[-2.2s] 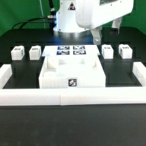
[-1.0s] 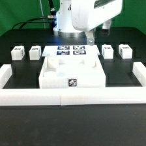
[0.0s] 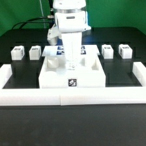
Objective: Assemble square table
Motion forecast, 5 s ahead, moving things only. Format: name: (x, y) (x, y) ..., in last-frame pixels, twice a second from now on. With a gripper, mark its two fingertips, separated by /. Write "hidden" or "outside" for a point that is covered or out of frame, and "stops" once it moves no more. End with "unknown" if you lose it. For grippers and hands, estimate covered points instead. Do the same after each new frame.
white square tabletop: (72, 71) (72, 72) (73, 73) (89, 75) (108, 77) (112, 78) stops
gripper: (72, 67)/(71, 58) (72, 65)/(71, 61) (71, 63)/(71, 62) (83, 65)/(83, 64) (106, 69)/(105, 68) (105, 70)/(105, 68) (106, 73)/(103, 65) (106, 74)/(103, 65) (106, 56)/(108, 50) (121, 47)/(132, 42) (120, 48)/(136, 43)

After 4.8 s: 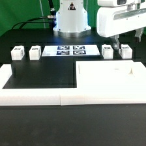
white table leg with tags: (125, 51) (125, 51) (125, 51) (125, 51) (125, 51) (125, 51) (125, 51) (127, 51) (127, 38) (127, 26) (131, 22)
gripper: (120, 48)/(134, 43) (121, 47)/(140, 44) (119, 46)/(139, 44) (122, 47)/(140, 45) (120, 47)/(138, 46) (119, 49)/(137, 48) (120, 51)/(135, 51) (124, 51)/(132, 51) (123, 39)/(132, 38) (122, 24)/(132, 23) (126, 20)/(137, 18)

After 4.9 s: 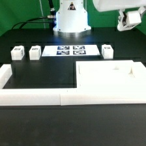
white table leg with tags: (129, 21) (136, 25) (144, 37) (145, 43) (139, 54) (139, 60) (139, 65) stops
gripper: (124, 21)/(135, 20) (132, 22)/(144, 20) (138, 31)/outside (142, 38)/outside (132, 48)/(144, 47) (133, 57)/(145, 55) (133, 62)/(145, 60) (128, 64)/outside (125, 64)/outside (120, 60)/outside (121, 62)/outside

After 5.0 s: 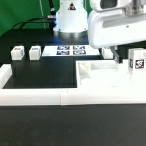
white table leg with tags: (138, 65) (138, 65) (137, 63) (137, 63) (137, 63) (137, 63) (137, 63) (137, 63) (138, 63) (138, 63) (136, 64)
gripper: (121, 62)/outside (127, 67)/outside (137, 65)/outside (142, 69)/(142, 69) (136, 66)/outside (131, 67)/outside (126, 63)/outside (127, 62)/outside (130, 60)/(143, 60) (136, 59)/outside (138, 62)/outside

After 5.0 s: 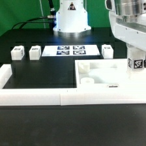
gripper: (138, 62)/outside (131, 60)/outside (127, 61)/outside (131, 61)/outside (133, 61)/(145, 62) (138, 63)/(144, 67) (136, 62)/outside (124, 64)/outside (121, 65)/outside (130, 64)/(144, 63) (137, 63)/(145, 66)

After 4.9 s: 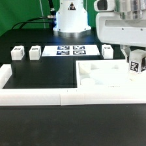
gripper: (134, 63)/(145, 65) (141, 64)/(145, 67) (130, 64)/outside (126, 66)/outside (132, 65)/outside (133, 64)/(143, 67) (135, 64)/(140, 68) (129, 63)/outside (124, 65)/outside (129, 65)/outside (134, 64)/(145, 66)

